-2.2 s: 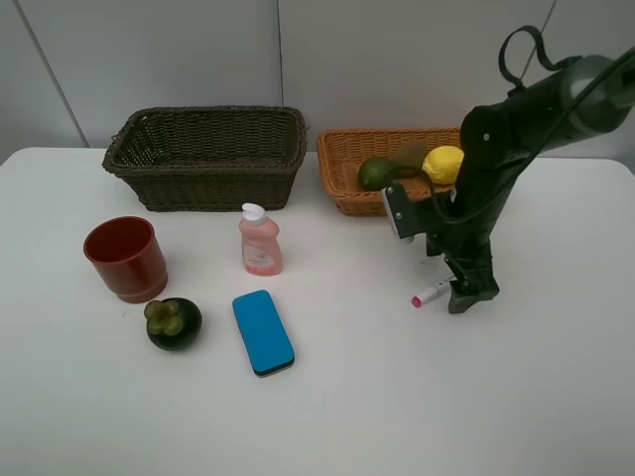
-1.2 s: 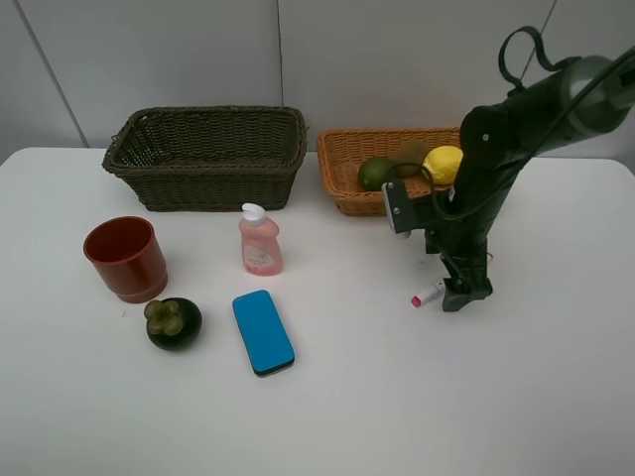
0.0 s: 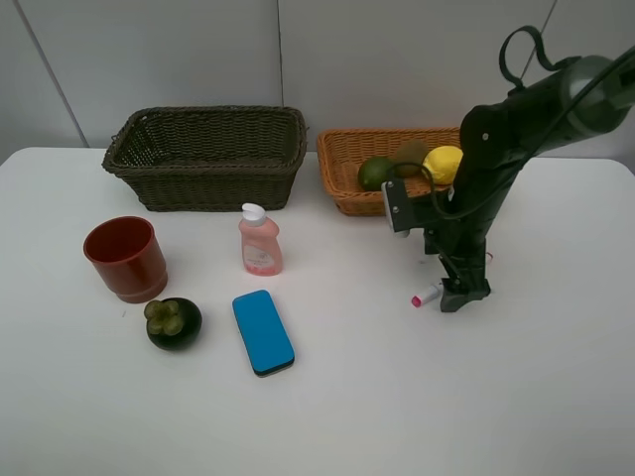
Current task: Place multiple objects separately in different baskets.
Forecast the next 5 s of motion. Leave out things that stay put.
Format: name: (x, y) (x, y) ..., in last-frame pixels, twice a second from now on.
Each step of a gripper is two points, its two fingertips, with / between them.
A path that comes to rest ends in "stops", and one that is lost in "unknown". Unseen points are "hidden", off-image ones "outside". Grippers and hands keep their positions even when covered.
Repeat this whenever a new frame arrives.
white marker with pink ends: (453, 279) (458, 283) (460, 273) (458, 219) (414, 129) (307, 78) (249, 67) (244, 100) (239, 132) (237, 144) hidden
right gripper: (447, 310)/(431, 255) (471, 301)/(442, 285) (477, 289)/(445, 280) (478, 233)/(443, 224) (437, 144)/(401, 129) (317, 110)/(295, 78) (251, 105)/(237, 67) (245, 133)/(233, 99) (238, 160)/(229, 131) (236, 169)/(225, 146) (234, 166)/(216, 154)

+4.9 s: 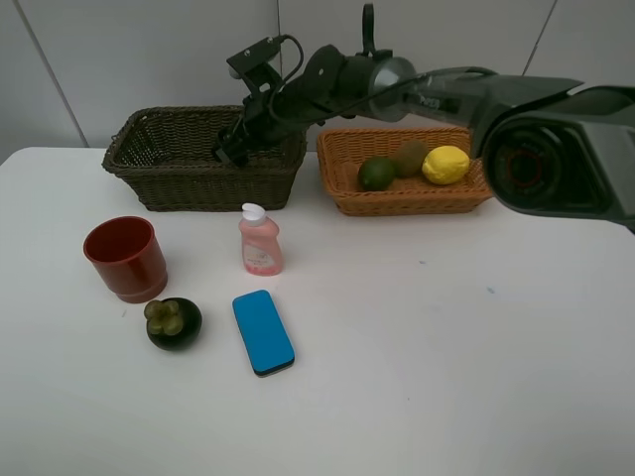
right gripper: (234, 167)/(216, 155) (234, 161)/(216, 151) (241, 89)/(221, 84) outside outside outside outside outside outside outside outside

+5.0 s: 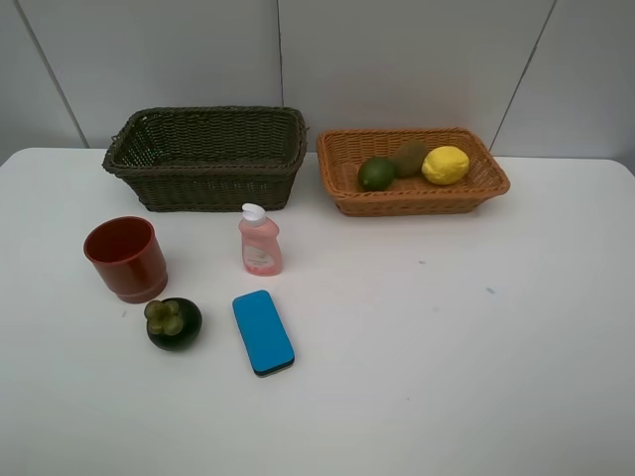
left gripper: outside outside outside outside outside outside (42, 168)/(0, 164) (105, 202)/(36, 197) (115, 223)/(56, 222) (123, 244)/(75, 246) (122, 261)/(92, 266)

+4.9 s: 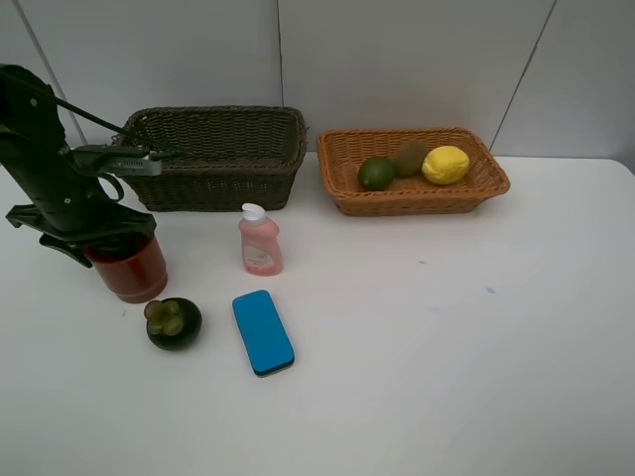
red cup: (126, 259) (130, 262) (127, 232) (133, 151) (147, 81) (168, 128) (167, 156) stops
left gripper: (129, 261)/(90, 267) (113, 264)/(99, 266) (104, 234)/(94, 236) (109, 154)/(99, 156) (124, 84)/(114, 87) (147, 130)/(139, 133) (147, 158)/(139, 162) (159, 155)/(132, 163) (166, 138)/(115, 145) (157, 112)/(97, 113) (124, 45)/(47, 43)

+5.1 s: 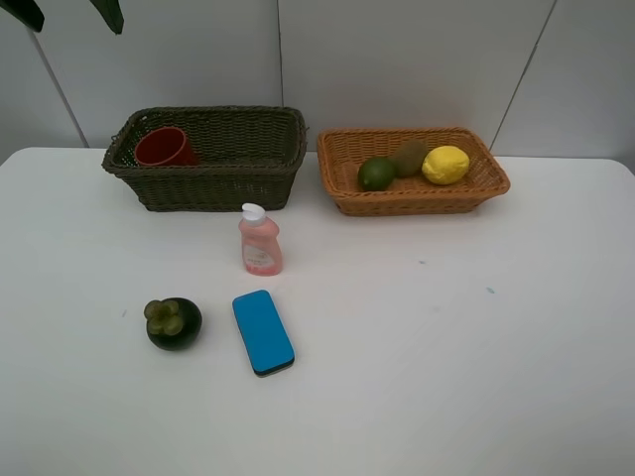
dark mangosteen: (174, 323) (174, 323) (174, 323) (174, 323) (174, 323) (174, 323) (174, 323) (174, 323) (176, 314) (184, 275) (202, 206)
left gripper: (118, 34)/(39, 31) (178, 73)/(105, 61) (186, 179)/(130, 156) (170, 298)/(147, 272) (170, 329)/(155, 301) (175, 339)/(160, 307) (179, 347)/(163, 310) (183, 350)/(165, 311) (186, 341)/(168, 304) (196, 303)/(176, 265) (217, 231)/(193, 197)

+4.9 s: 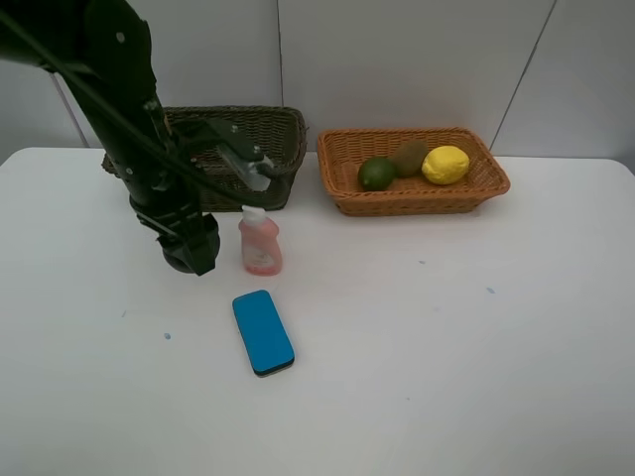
dark mangosteen: (190, 246) (249, 168) (311, 133) (335, 130) (346, 139) (357, 147) (351, 162) (364, 160) stops
green lime: (376, 174) (376, 174) (376, 174) (377, 174) (378, 175) (380, 175) (383, 176) (392, 178) stops
left gripper: (203, 274)/(182, 236) (262, 191)/(240, 160) (322, 152)/(302, 126) (345, 148)/(326, 125) (356, 155)/(338, 134) (368, 163)/(349, 142) (377, 160)/(348, 149) (378, 161)/(349, 149) (366, 162)/(340, 145) (343, 150)/(321, 130) (313, 152)/(291, 127)

